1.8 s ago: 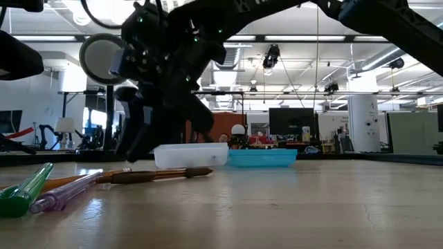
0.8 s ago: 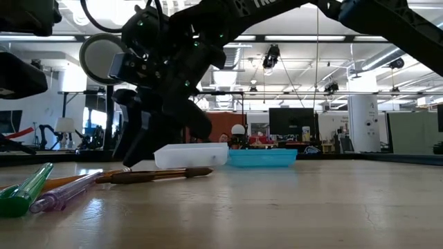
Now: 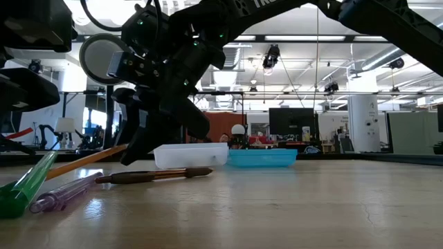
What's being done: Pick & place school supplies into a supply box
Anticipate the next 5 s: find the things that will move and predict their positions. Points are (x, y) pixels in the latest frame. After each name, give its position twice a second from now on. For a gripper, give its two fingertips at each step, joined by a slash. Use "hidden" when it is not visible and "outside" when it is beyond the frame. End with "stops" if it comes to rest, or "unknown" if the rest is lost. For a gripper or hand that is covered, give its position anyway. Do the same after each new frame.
orange pencil: (64, 169) (69, 169) (78, 156) (139, 110) (170, 114) (193, 129) (199, 148) (196, 161) stops
green pen: (26, 187) (27, 187) (6, 196) (2, 200) stops
brown pen: (154, 176) (154, 176) (154, 176) (154, 176) (154, 176) (154, 176) (154, 176) (154, 176) (154, 176) (157, 161) (164, 125)
robot's left gripper: outside outside outside (23, 67)/(23, 67) (56, 75)/(56, 75) (49, 88)/(49, 88) (50, 89)/(50, 89) (51, 89)/(51, 89) (54, 87)/(54, 87) (52, 94)/(52, 94) (53, 92)/(53, 92)
robot's right gripper: (123, 163)/(116, 158) (136, 165)/(133, 163) (150, 152)/(148, 151) (183, 114)/(183, 114) (236, 82)/(236, 82) (225, 125)/(225, 125) (214, 140)/(215, 140) (209, 136)/(223, 139) (234, 107)/(219, 110) (196, 160)/(183, 154) (187, 194)/(180, 191)

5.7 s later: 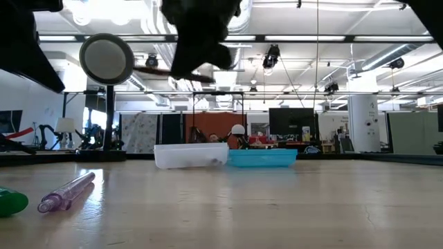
green pen: (1, 201) (1, 201) (1, 201) (1, 201) (1, 201) (1, 201) (1, 201) (1, 201) (1, 201) (16, 190) (90, 139)
purple pen: (67, 192) (67, 192) (67, 192) (67, 192) (67, 192) (67, 192) (67, 192) (67, 192) (67, 192) (73, 191) (105, 186)
brown pen: (173, 74) (190, 118) (206, 163) stops
robot's left gripper: (59, 89)/(59, 89) (68, 83)/(68, 83) outside outside outside outside (182, 82)/(183, 81) (183, 129)/(188, 125) (97, 81)/(89, 69) (20, 158)/outside (14, 208)/outside
robot's right gripper: (176, 87)/(176, 87) (192, 143)/(200, 147) (197, 64)/(201, 72) (266, 88)/(266, 95) (275, 94)/(275, 100) (309, 75)/(308, 80) (309, 64)/(314, 70) (303, 82)/(310, 86) (308, 86)/(312, 90) (310, 87)/(313, 91) (313, 88)/(316, 93)

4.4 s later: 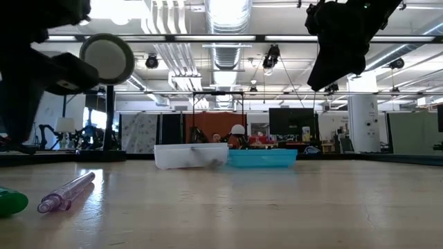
green pen: (1, 201) (75, 150) (149, 99) (188, 124) (195, 158) stops
purple pen: (67, 192) (98, 187) (129, 182) (142, 180) (142, 180) (142, 180) (142, 180) (147, 179) (179, 145) (197, 140) (197, 158)
robot's left gripper: (17, 138)/outside (8, 213)/outside (105, 74)/(105, 72) (190, 120)/(194, 116) (183, 73)/(186, 65) (122, 47)/(124, 37) (102, 44)/(100, 35) (87, 58)/(85, 50) (69, 89)/(68, 81) (121, 71)/(123, 62) (144, 65)/(148, 57)
robot's right gripper: (309, 87)/(313, 91) (313, 88)/(316, 93) (308, 87)/(313, 90) (301, 83)/(309, 87) (282, 84)/(284, 93) (193, 120)/(197, 127) (134, 167)/(149, 170) (154, 218)/(160, 215) (173, 91)/(174, 91) (193, 134)/(203, 137) (270, 82)/(279, 85)

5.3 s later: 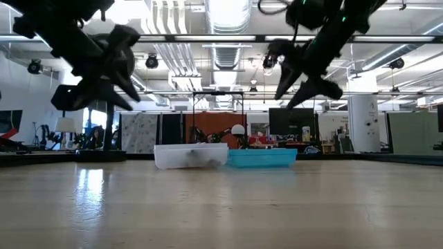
orange pencil: (196, 163) (176, 163) (187, 163) (182, 158) (184, 158) (186, 158) (186, 158) hidden hidden hidden hidden
green pen: (195, 160) (176, 161) (186, 161) (180, 156) (180, 156) (181, 156) (180, 156) hidden hidden hidden hidden
purple pen: (197, 158) (177, 160) (187, 160) (182, 155) (183, 155) (185, 155) (184, 156) hidden hidden hidden hidden
brown pen: (206, 163) (187, 162) (197, 161) (195, 156) (197, 157) (198, 159) (198, 160) hidden hidden hidden hidden
translucent white supply box: (191, 156) (171, 156) (183, 156) (179, 150) (181, 150) (183, 150) (183, 150) (223, 157) (237, 159) stops
blue box lid: (262, 158) (246, 155) (254, 158) (236, 135) (233, 132) (230, 128) (225, 126) (232, 127) (237, 139) stops
robot's left gripper: (131, 108)/(137, 101) (120, 151)/(127, 147) (130, 159)/(136, 155) (136, 156)/(141, 153) (141, 154)/(146, 150) (147, 149)/(152, 145) (147, 149)/(152, 145) (148, 148)/(154, 144) (150, 145)/(155, 141) (162, 101)/(165, 96) (143, 41)/(145, 32)
robot's right gripper: (279, 109)/(290, 115) (269, 158)/(281, 164) (268, 156)/(275, 159) (255, 130)/(255, 131) (258, 122)/(259, 122) (256, 121)/(257, 121) (232, 100)/(233, 100) (199, 95)/(205, 99) (206, 79)/(210, 82) (223, 122)/(227, 124) (248, 14)/(252, 15)

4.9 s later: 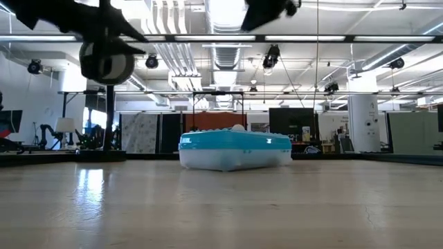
robot's left gripper: (145, 55)/(147, 46) (116, 13)/(115, 3) (99, 18)/(95, 8) (97, 25)/(93, 16) (96, 25)/(92, 15) (100, 33)/(96, 24) (100, 47)/(97, 39) (101, 52)/(99, 44) (101, 52)/(99, 44) (101, 52)/(99, 44) (109, 51)/(105, 47)
robot's right gripper: (240, 37)/(243, 37) outside outside (322, 18)/(320, 25) (338, 34)/(336, 40) (349, 38)/(347, 43) (348, 54)/(347, 59) stops

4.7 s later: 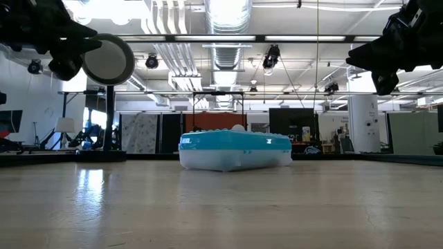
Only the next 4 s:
robot's left gripper: (102, 52)/(99, 45) (105, 67)/(100, 62) (109, 68)/(103, 63) stops

